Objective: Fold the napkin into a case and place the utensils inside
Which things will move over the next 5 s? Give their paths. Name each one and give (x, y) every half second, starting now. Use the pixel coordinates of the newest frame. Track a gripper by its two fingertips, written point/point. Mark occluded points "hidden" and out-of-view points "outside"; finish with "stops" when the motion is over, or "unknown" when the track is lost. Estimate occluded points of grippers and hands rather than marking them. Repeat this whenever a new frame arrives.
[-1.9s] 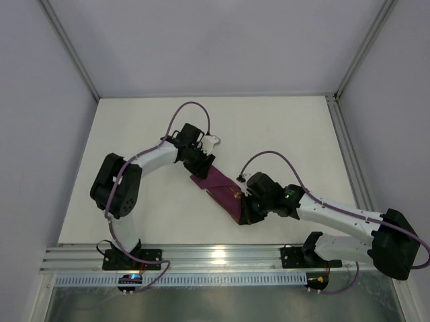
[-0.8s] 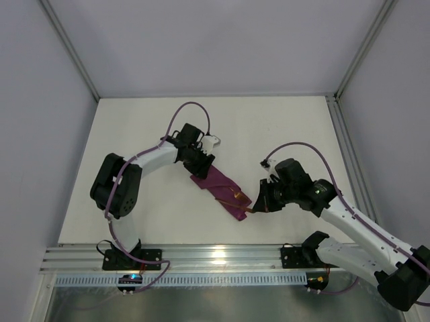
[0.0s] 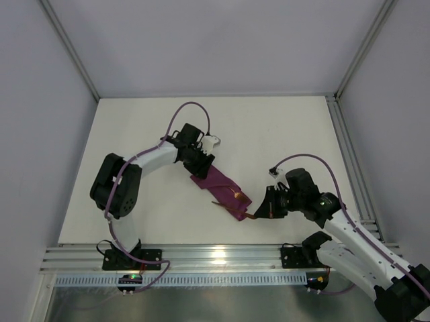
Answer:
robot's left gripper: (199, 172)/(206, 178) (212, 174)/(216, 194) (224, 203)/(222, 222) (226, 204)/(225, 218) (227, 207)/(226, 211) (224, 210)/(224, 210) (226, 207)/(226, 208) stops
robot's right gripper: (255, 215)/(255, 215) (255, 215)/(255, 215) (254, 215)/(254, 215) (254, 215)/(254, 215) (254, 216)/(254, 216) (253, 214)/(253, 214) (248, 214)/(251, 214) (247, 214)/(250, 214) (247, 216)/(251, 216) (246, 212)/(252, 211) (249, 219)/(251, 218)

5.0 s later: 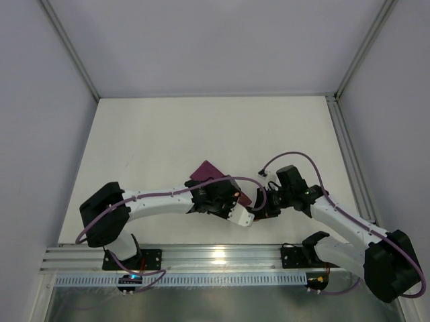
copper knife: (238, 210) (236, 207) (232, 202) (232, 202) (232, 201) (230, 197) (229, 193) (228, 193) (228, 192) (224, 188) (220, 186)
robot's left gripper: (224, 207)/(224, 207) (225, 201)/(223, 204) (228, 190)/(228, 197) (202, 154)/(204, 157) (202, 164)/(204, 166) (203, 166)/(204, 168) (202, 169)/(203, 171) (199, 152)/(203, 156) (200, 163)/(202, 165) stops
robot's right gripper: (249, 219)/(250, 219) (247, 217)/(247, 217) (248, 217)/(248, 217) (247, 213)/(247, 213) (249, 213)/(249, 213) (247, 214)/(247, 214) (243, 208)/(243, 208) (244, 207)/(244, 207) (243, 206)/(243, 206) (233, 201)/(233, 201) (227, 199)/(227, 199)

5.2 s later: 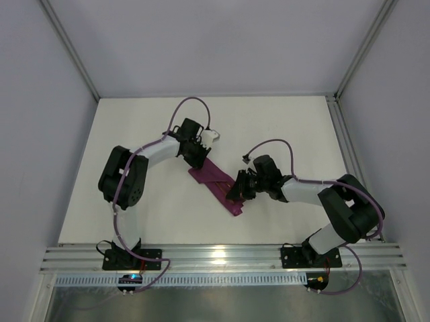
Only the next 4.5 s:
purple folded napkin: (218, 185) (218, 186) (218, 187) (218, 187) (187, 163) (158, 144) (143, 142) (130, 140) stops
copper fork: (226, 184) (226, 185) (226, 185) (226, 185) (194, 160) (163, 139) (148, 136) (133, 133) stops
copper knife: (220, 185) (221, 188) (221, 188) (221, 188) (190, 163) (160, 143) (146, 140) (132, 137) stops
robot's left gripper: (200, 166)/(202, 168) (196, 165)/(202, 169) (200, 156)/(207, 162) (203, 165)/(204, 165) (188, 155)/(188, 155) (120, 144)/(120, 144) (103, 150)/(105, 148) (95, 152)/(104, 143) (87, 165)/(110, 159) (91, 188)/(117, 189)
robot's right gripper: (226, 197)/(228, 197) (228, 191)/(235, 192) (239, 187)/(246, 186) (244, 193)/(252, 192) (249, 193)/(256, 192) (251, 192)/(259, 192) (253, 193)/(261, 192) (252, 193)/(262, 192) (253, 182)/(274, 178) (278, 177)/(301, 180)

